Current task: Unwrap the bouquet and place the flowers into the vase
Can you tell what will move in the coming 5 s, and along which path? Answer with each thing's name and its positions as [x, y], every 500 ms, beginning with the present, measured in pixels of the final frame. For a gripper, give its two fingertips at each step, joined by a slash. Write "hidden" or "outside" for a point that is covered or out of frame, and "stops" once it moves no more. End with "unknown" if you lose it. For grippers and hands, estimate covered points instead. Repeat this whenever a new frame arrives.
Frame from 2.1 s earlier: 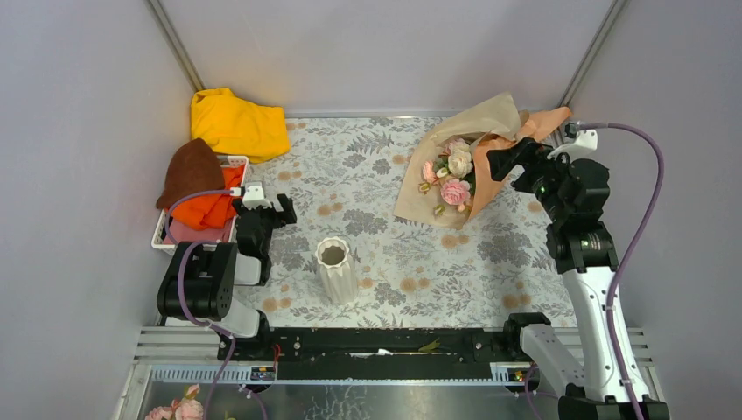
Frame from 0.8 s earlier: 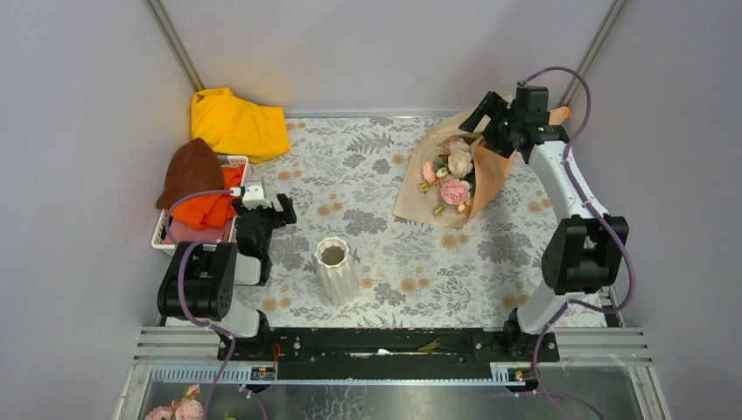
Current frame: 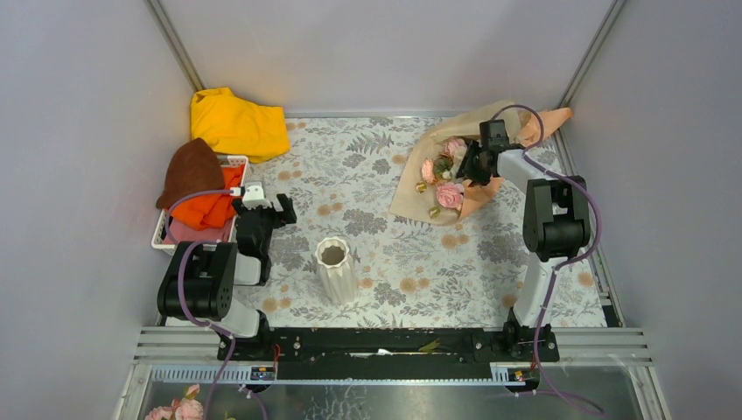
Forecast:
bouquet wrapped in peach paper: [466, 164] [451, 177] [426, 182] [424, 184] [424, 184] [428, 187] [431, 192] [431, 200] [431, 208] [411, 189] [393, 169]
tan ribbon: [524, 135] [529, 147] hidden hidden [477, 159] [484, 164] [488, 177] [476, 199] [465, 221] [436, 206] [424, 182]
robot's left gripper: [260, 200]/[288, 196] [264, 173]/[294, 171] [313, 185]/[340, 195] [330, 175]/[349, 197] [316, 173]/[336, 195] [310, 175]/[330, 191] [312, 177]/[334, 185] [310, 180]/[332, 188] [310, 181]/[332, 189] [310, 184]/[334, 190] [302, 185]/[326, 190]
robot's right gripper: [458, 177]/[468, 182] [452, 189]/[452, 189] [407, 152]/[437, 158] [450, 137]/[483, 142] [446, 134]/[476, 138] [448, 148]/[448, 148] [488, 167]/[488, 167] [435, 196]/[468, 195] [429, 226]/[445, 223] [401, 183]/[401, 183] [375, 156]/[401, 157]

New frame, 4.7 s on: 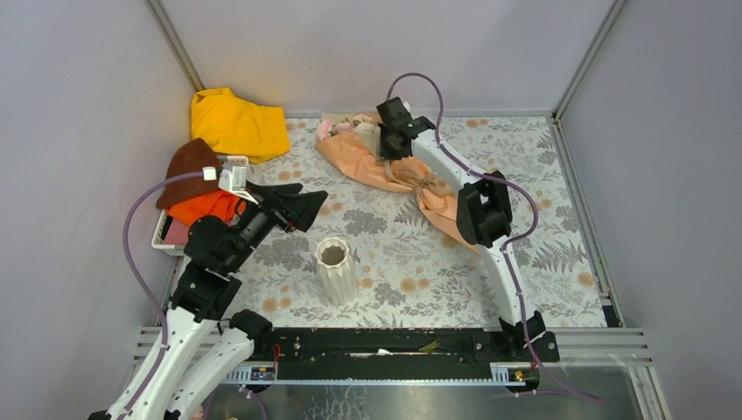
bouquet wrapped in peach paper: [393, 169] [393, 169] [393, 169] [395, 172] [401, 177] [407, 183] [408, 184] [413, 185] [430, 167] [422, 176] [414, 184]
tan ribbon: [417, 181] [429, 182] [426, 186] [426, 191] [430, 198] [435, 204] [439, 203] [443, 192] [465, 164] [452, 168] [439, 171]
robot's left gripper: [304, 185]/[327, 191] [302, 188]/[327, 191] [300, 178]/[326, 182] [298, 179]/[325, 183] [308, 182]/[335, 185] [332, 176]/[358, 178] [346, 164]/[372, 166] [350, 171]/[376, 173] [354, 171]/[379, 173] [365, 152]/[390, 160] [430, 226]/[455, 242]
robot's right gripper: [385, 158]/[386, 158] [391, 149]/[419, 149] [404, 180]/[428, 177] [415, 203]/[433, 201] [421, 192]/[446, 191] [458, 197]/[478, 202] [465, 198]/[466, 198] [469, 181]/[469, 181] [472, 150]/[472, 150] [448, 149]/[448, 149] [434, 148]/[434, 148]

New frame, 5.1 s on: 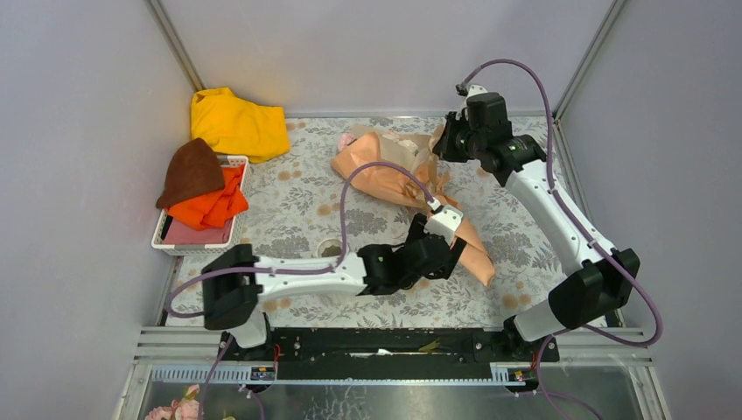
tan ribbon: [436, 172] [438, 169] [440, 168] [440, 177] [438, 181] [435, 185] [433, 186] [424, 192] [419, 195] stops
robot's left gripper: [428, 236]/[452, 251] [429, 236]/[447, 243] [422, 240]/[423, 240] [419, 222]/[425, 223] [422, 212]/[442, 218] [431, 186]/[453, 194] [439, 182]/[440, 182] [427, 176]/[427, 176] [418, 174]/[418, 174] stops
robot's right gripper: [434, 149]/[434, 149] [441, 147]/[441, 147] [447, 149]/[447, 149] [448, 158]/[448, 158] [442, 163]/[442, 163] [437, 171]/[437, 171] [435, 173]/[435, 173] [425, 172]/[446, 169] [425, 191]/[442, 192] [419, 187]/[437, 189] [417, 184]/[437, 189]

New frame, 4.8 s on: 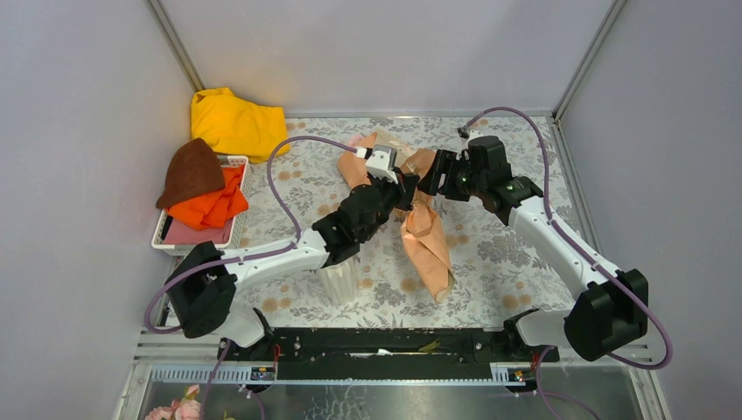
bouquet wrapped in peach paper: [409, 200] [409, 200] [409, 200] [405, 196] [406, 194] [424, 198] [439, 213] [439, 220] [427, 220] stops
tan ribbon: [417, 195] [417, 195] [417, 195] [419, 192] [424, 190] [445, 195] [446, 200] [438, 203] [423, 204] [415, 220] [409, 237]
robot's left gripper: [416, 174]/[416, 174] [415, 174]/[415, 174] [412, 174]/[412, 174] [395, 176]/[395, 176] [378, 168]/[378, 168] [372, 170]/[372, 170] [364, 160]/[364, 160] [325, 128]/[325, 128] [323, 120]/[325, 119] [319, 118]/[348, 111] [341, 149]/[368, 152]
robot's right gripper: [418, 186]/[438, 189] [416, 186]/[427, 189] [425, 188]/[425, 188] [453, 173]/[453, 173] [487, 167]/[487, 167] [554, 158]/[554, 158] [552, 158]/[552, 158] [534, 163]/[534, 163] [505, 157]/[505, 157] [474, 146]/[505, 153] [436, 207]/[463, 207]

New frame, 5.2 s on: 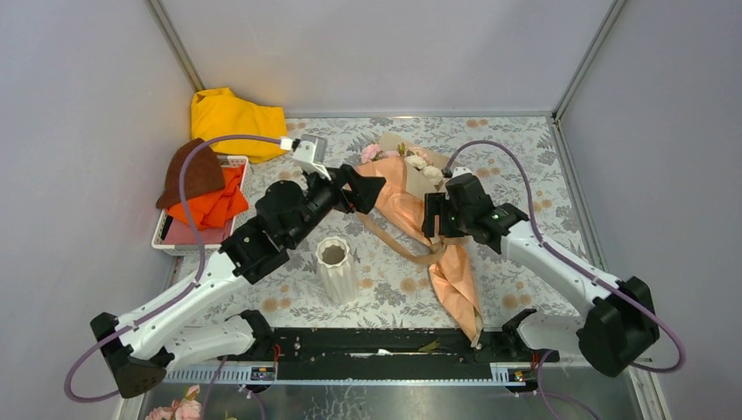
bouquet wrapped in peach paper: [428, 223] [416, 199] [412, 189] [414, 189] [414, 189] [414, 189] [414, 189] [414, 189] [413, 185] [412, 176] [413, 172]
tan ribbon: [414, 244] [415, 223] [416, 219] [413, 225] [413, 226] [413, 226] [413, 226] [413, 226] [410, 218] [406, 200] [407, 194]
robot's left gripper: [356, 171]/[385, 178] [397, 217]/[427, 231] [383, 212]/[415, 220] [402, 206]/[433, 213] [393, 200]/[423, 205] [391, 202]/[421, 207] [393, 205]/[422, 210] [395, 209]/[423, 215] [396, 210]/[424, 216] [397, 211]/[425, 217] [407, 202]/[436, 211]
robot's right gripper: [423, 228]/[450, 226] [425, 207]/[431, 207] [419, 182]/[442, 182] [435, 216]/[451, 217] [445, 215]/[457, 217] [433, 198]/[443, 200] [433, 214]/[445, 216] [439, 218]/[439, 218] [439, 198]/[439, 198] [442, 176]/[442, 176] [439, 170]/[439, 170]

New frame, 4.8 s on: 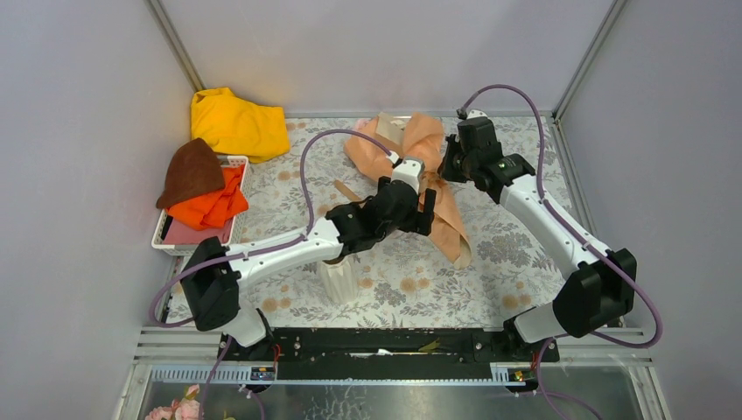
bouquet wrapped in peach paper: [414, 173] [412, 169] [410, 158] [409, 172] [409, 176] [409, 176] [408, 176] [405, 172] stops
tan ribbon: [406, 195] [408, 193] [418, 187] [418, 204] [417, 209] [416, 209] [416, 206] [417, 198] [419, 195] [421, 193] [425, 193]
robot's left gripper: [402, 206]/[431, 214] [407, 197]/[436, 205] [410, 184]/[435, 189] [382, 174]/[405, 174] [381, 174]/[405, 173] [379, 182]/[402, 182] [381, 185]/[405, 185] [389, 194]/[409, 195] [396, 193]/[414, 196] [401, 188]/[405, 188] [398, 188]/[398, 188]
robot's right gripper: [440, 170]/[440, 170] [438, 168]/[438, 168] [447, 157]/[447, 157] [467, 161]/[467, 161] [436, 215]/[452, 217] [432, 201]/[451, 204] [437, 199]/[438, 200] [437, 185]/[437, 185] [432, 182]/[432, 182] [431, 178]/[431, 178] [436, 183]/[436, 183]

